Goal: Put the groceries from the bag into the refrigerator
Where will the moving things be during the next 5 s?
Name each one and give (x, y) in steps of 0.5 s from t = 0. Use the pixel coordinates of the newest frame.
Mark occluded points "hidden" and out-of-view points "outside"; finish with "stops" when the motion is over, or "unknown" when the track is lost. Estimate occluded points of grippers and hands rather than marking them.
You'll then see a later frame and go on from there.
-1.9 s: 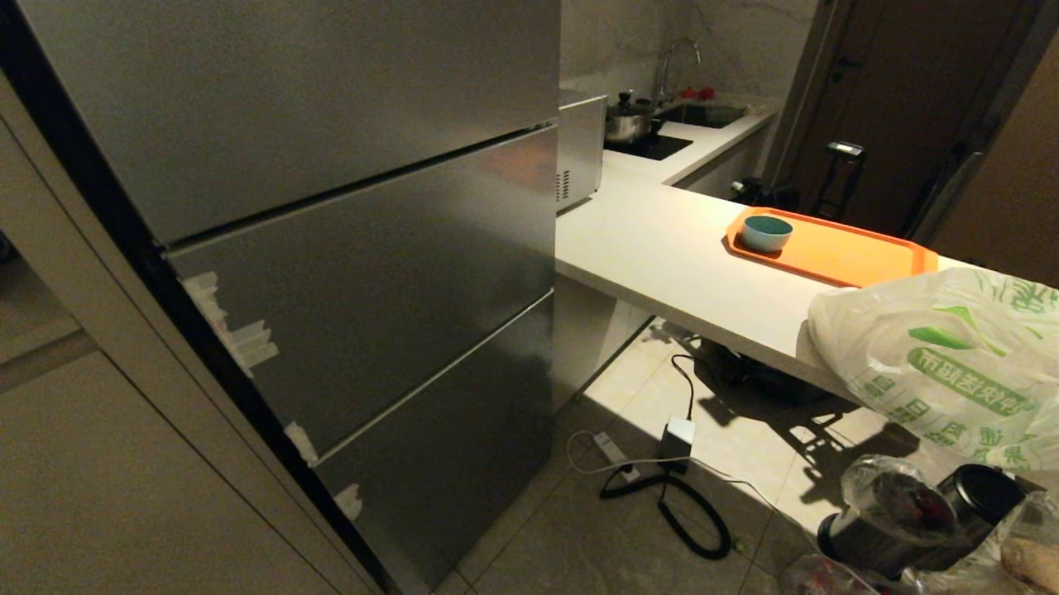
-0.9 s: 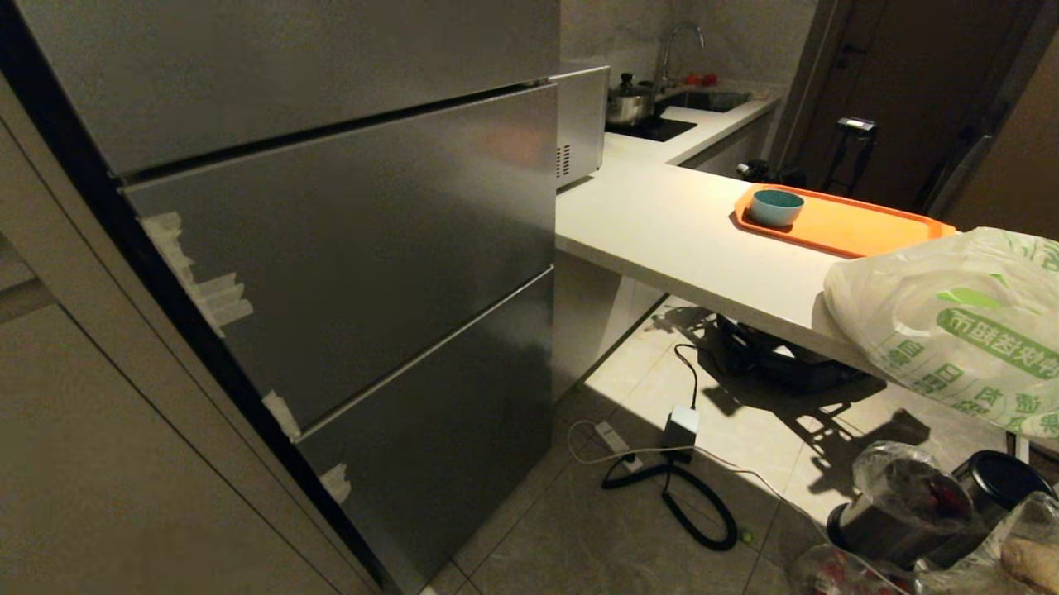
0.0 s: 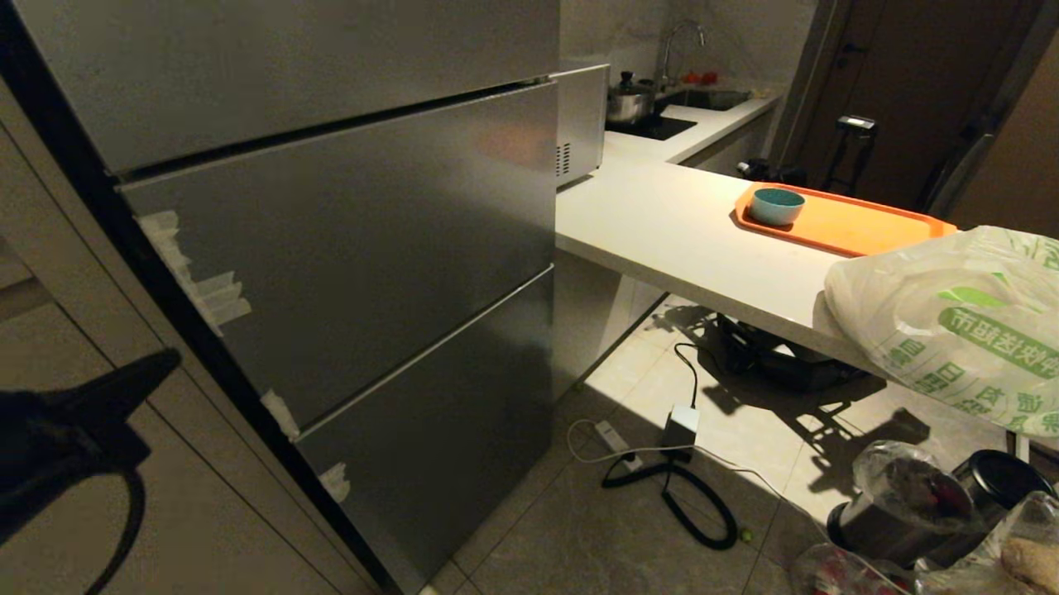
silver middle refrigerator door: (382, 245) (382, 245) (382, 245) (382, 245) (382, 245) (388, 247) (416, 262) (445, 276) (511, 276) (633, 255) (725, 235)
robot's left gripper: (132, 374) (142, 322) (139, 308) (149, 294) (172, 298) (202, 302) (226, 312) (270, 354) (283, 407) (260, 416) (264, 420)

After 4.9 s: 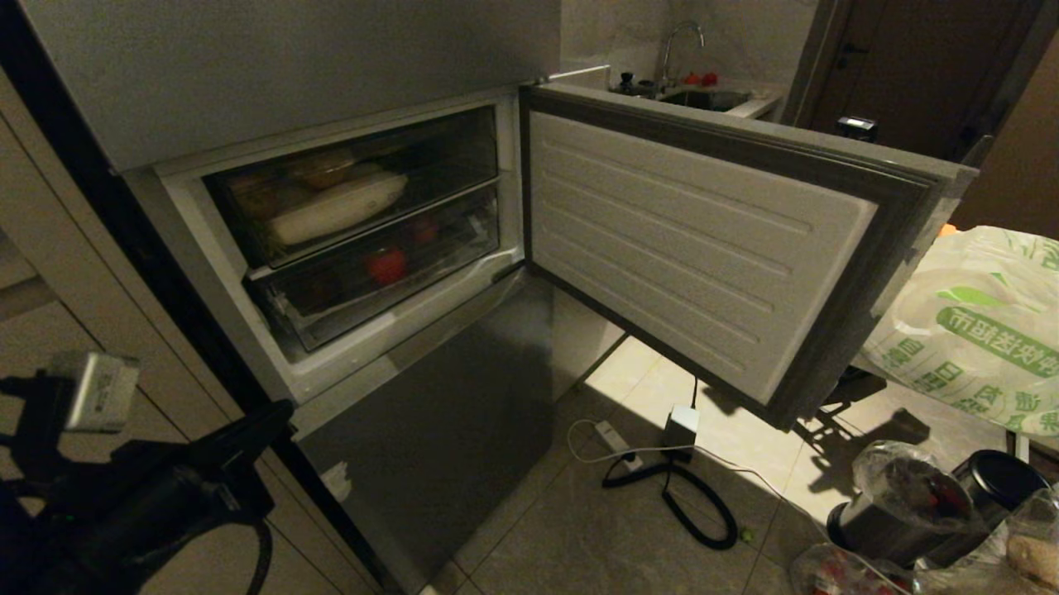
silver middle refrigerator door: (723, 240) (728, 225) (726, 226) (726, 226) (726, 226) (726, 226) (726, 226) (823, 243) (937, 272) (953, 279) (897, 262)
robot's left gripper: (261, 419) (313, 413) (353, 378) (359, 421) (325, 460) (338, 449) (344, 450) (346, 451) (346, 451) (337, 450) (331, 449)

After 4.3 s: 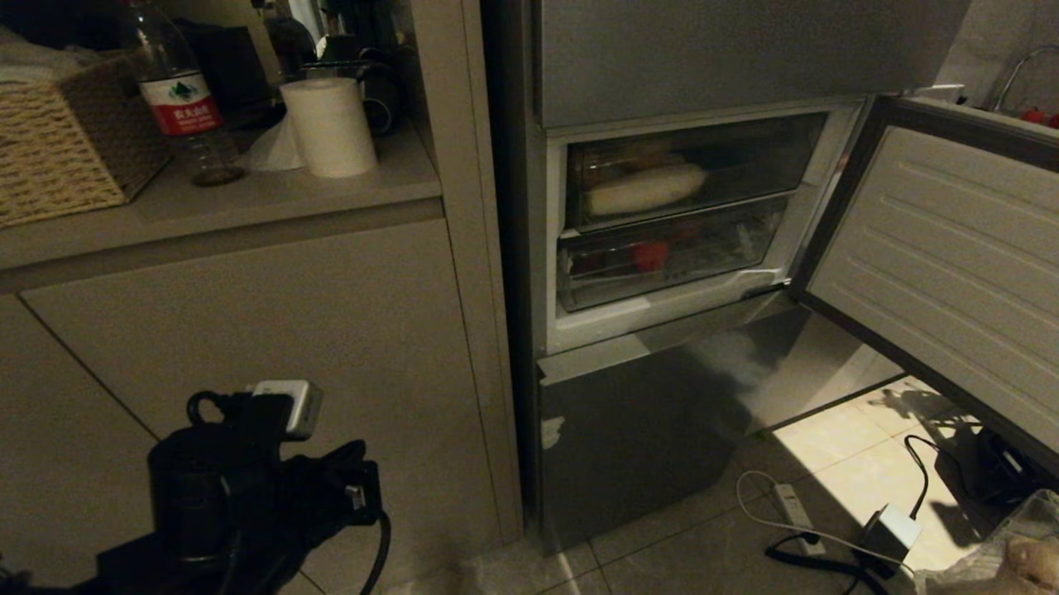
silver middle refrigerator door: (980, 288) (923, 270) (867, 253) (814, 236) (818, 237) (821, 238) (830, 239) (871, 250) (914, 266) (943, 282) (973, 298)
robot's left gripper: (345, 451) (332, 450) (325, 437) (323, 440) (327, 438) (326, 441) (324, 447) (323, 447) (323, 447) (321, 452) (324, 461)

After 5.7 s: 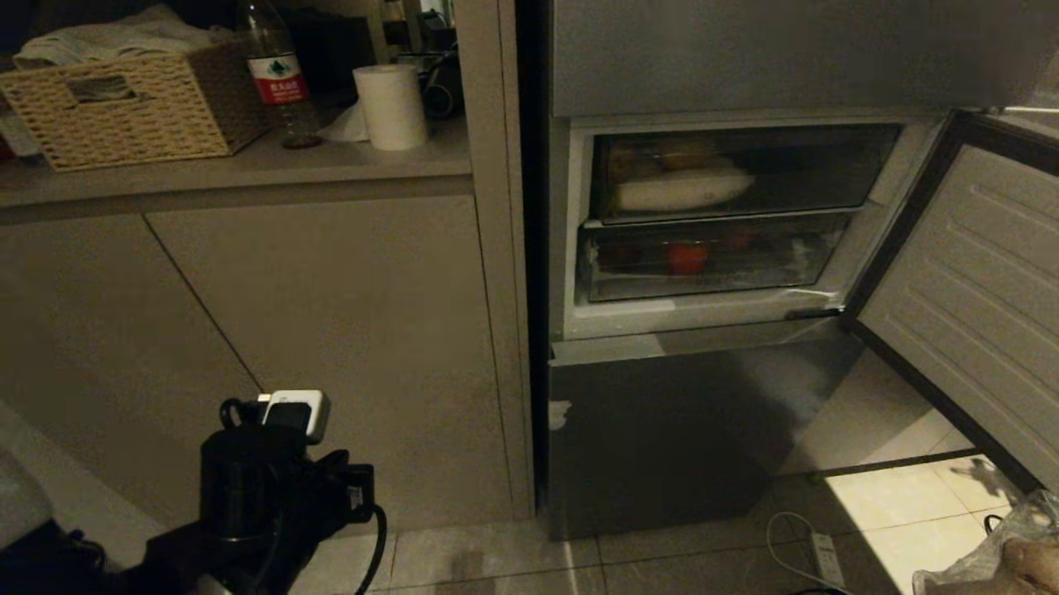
silver middle refrigerator door: (1013, 321) (1038, 338) (1051, 350) stops
robot's left gripper: (331, 460) (331, 462) (330, 462) (325, 463) (370, 408) (480, 355) (562, 303) (610, 283) (625, 308) (618, 289) (624, 261)

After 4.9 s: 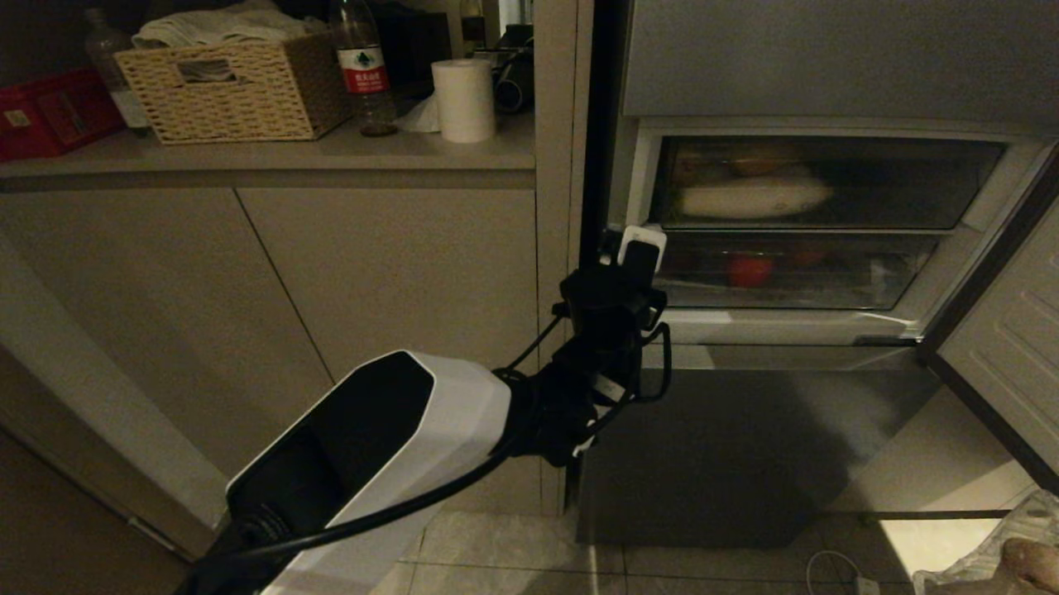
silver middle refrigerator door: (1051, 350) (1050, 350) (1042, 349) (1010, 350) (990, 350) stops
robot's left gripper: (624, 269) (623, 251) (621, 249) (623, 251) (605, 245) (577, 238) (563, 264) (544, 289) (541, 279) (516, 281) (520, 310)

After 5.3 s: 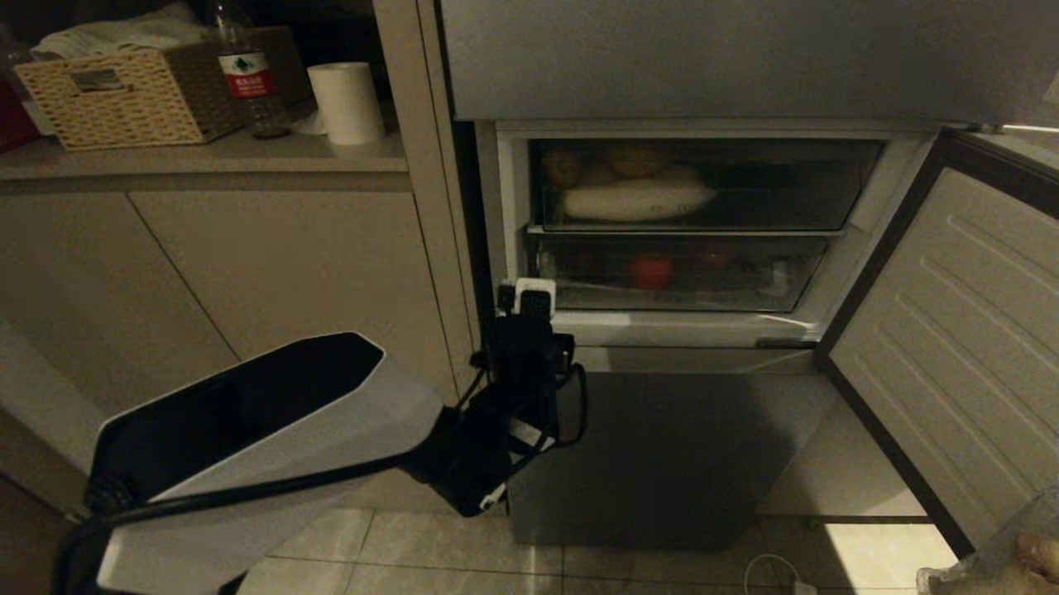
robot's left gripper: (527, 320) (532, 316) (540, 323) (541, 322) (538, 321) (535, 335) (536, 338) (524, 345) (544, 361) (541, 328) (531, 283)

